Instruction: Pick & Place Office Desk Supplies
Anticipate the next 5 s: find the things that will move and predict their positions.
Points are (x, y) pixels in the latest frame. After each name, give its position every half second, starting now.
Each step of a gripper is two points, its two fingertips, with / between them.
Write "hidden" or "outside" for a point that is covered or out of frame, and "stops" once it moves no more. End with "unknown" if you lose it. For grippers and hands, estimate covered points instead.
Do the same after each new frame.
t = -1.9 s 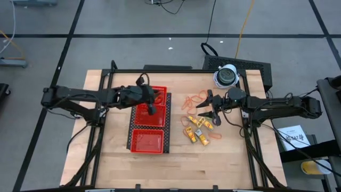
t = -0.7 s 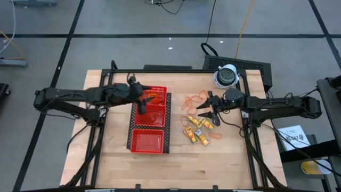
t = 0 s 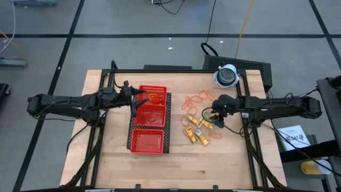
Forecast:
purple hair tie: (215, 121) (215, 121) (214, 120) (214, 118) hidden hidden (199, 107) (195, 106) (190, 106) (185, 106) (180, 108)
robot's left gripper: (146, 91)/(148, 99) (145, 90)/(148, 98) (144, 88)/(148, 96) (144, 88)/(148, 96) (144, 88)/(148, 96) (145, 89)/(148, 96) (151, 88)/(154, 95) (162, 94)/(164, 102) (176, 99)/(178, 108) (182, 103)/(183, 112) (182, 103)/(183, 112)
robot's right gripper: (211, 118)/(212, 113) (215, 118)/(217, 114) (217, 118)/(220, 115) (218, 116)/(218, 116) (206, 115)/(206, 114) (201, 109)/(201, 109) (201, 105)/(201, 105) (202, 103)/(202, 102) (195, 103)/(195, 103) (187, 102)/(187, 102) (181, 107)/(181, 106)

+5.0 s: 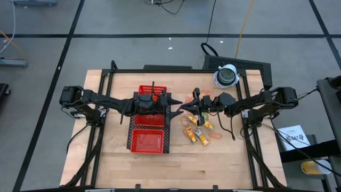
purple hair tie: (180, 108) (180, 108) (180, 107) (176, 104) (172, 101) (163, 97) (155, 95) (154, 94) (154, 96) hidden hidden
robot's left gripper: (182, 103)/(183, 112) (182, 104)/(183, 111) (182, 107)/(182, 108) (182, 107)/(182, 108) (179, 104)/(180, 106) (164, 95)/(165, 97) (158, 94)/(159, 95) (157, 93)/(157, 95) (156, 91)/(157, 93) (154, 88)/(157, 94) (151, 86)/(154, 92)
robot's right gripper: (181, 107)/(181, 106) (181, 107)/(181, 106) (181, 107)/(181, 106) (182, 108)/(182, 104) (189, 107)/(188, 100) (191, 106)/(191, 101) (191, 107)/(191, 101) (191, 107)/(191, 101) (191, 107)/(191, 101) (191, 107)/(191, 101) (197, 114)/(197, 110)

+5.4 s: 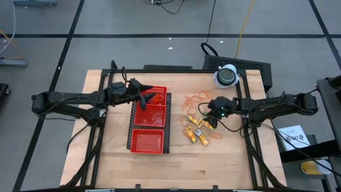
green hair tie: (206, 115) (206, 115) (208, 113) (209, 111) (205, 107) (200, 104) (197, 103) (198, 104) (191, 103) (182, 106) (176, 107)
robot's left gripper: (153, 87)/(156, 94) (153, 87)/(156, 94) (153, 86)/(157, 93) (153, 86)/(157, 93) (153, 86)/(157, 93) (153, 86)/(157, 93) (153, 86)/(157, 93) (155, 87)/(158, 93) (169, 94)/(171, 102) (176, 101)/(177, 110) (176, 102)/(177, 111)
robot's right gripper: (204, 120)/(206, 116) (208, 116)/(210, 113) (209, 112)/(212, 109) (211, 110)/(212, 108) (206, 108)/(207, 107) (200, 103)/(200, 103) (198, 103)/(198, 102) (199, 103)/(199, 102) (192, 103)/(192, 102) (183, 105)/(183, 104) (177, 107)/(177, 106)

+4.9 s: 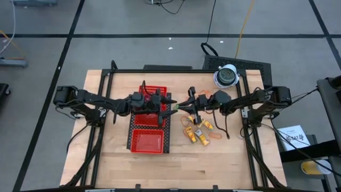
green hair tie: (176, 107) (175, 108) (175, 107) (175, 107) (169, 102) (157, 94) (159, 97) (160, 100) stops
robot's left gripper: (176, 102)/(177, 111) (176, 102)/(177, 111) (177, 105)/(177, 109) (177, 107)/(177, 109) (171, 102)/(171, 103) (159, 94)/(159, 95) (155, 92)/(156, 94) (154, 89)/(157, 94) (150, 89)/(152, 95) stops
robot's right gripper: (178, 107)/(177, 106) (177, 107)/(177, 106) (177, 108)/(176, 107) (177, 109)/(177, 106) (188, 108)/(188, 104) (198, 105)/(198, 102) (201, 104)/(201, 101) (201, 104)/(201, 101) (201, 107)/(201, 103) (195, 123)/(194, 118) (194, 134)/(195, 131)

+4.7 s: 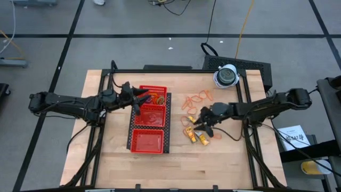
orange rubber band: (188, 133) (188, 133) (187, 133) (186, 132) (185, 131) (185, 131) (185, 131) (185, 131) (185, 129) (185, 125) (186, 121)
yellow tube: (191, 134) (191, 134) (190, 133) (190, 133) (189, 133) (189, 133) (189, 133) (189, 132) (190, 132) (189, 129) (184, 124)
robot's right gripper: (194, 130)/(194, 125) (192, 134)/(192, 131) (190, 131)/(192, 128) (191, 129)/(192, 126) (188, 127)/(190, 124) (188, 130)/(189, 126) (188, 130)/(189, 127) (187, 128)/(187, 128) (186, 126)/(186, 126) (186, 122)/(186, 122) (188, 119)/(188, 119)

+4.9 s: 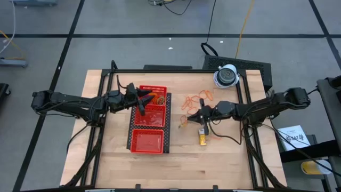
orange rubber band: (185, 122) (189, 117) (191, 113) (190, 109) (188, 106) (188, 107) (185, 109) (185, 109) (180, 109) (163, 111) (154, 112)
robot's left gripper: (152, 91)/(155, 96) (152, 91)/(155, 96) (152, 91)/(155, 96) (154, 93)/(156, 98) (165, 99)/(167, 105) (180, 104)/(181, 111) (187, 106)/(188, 113) (187, 109)/(188, 111) (185, 111)/(185, 112) (165, 114)/(165, 114) (156, 114)/(156, 114)
robot's right gripper: (187, 119)/(187, 119) (190, 117)/(190, 117) (198, 110)/(198, 110) (194, 107)/(194, 107) (193, 104)/(193, 104) (192, 104)/(192, 104) (190, 107)/(190, 107) (190, 108)/(190, 108) (193, 110)/(193, 106) (202, 111)/(202, 105) (202, 111)/(202, 106)

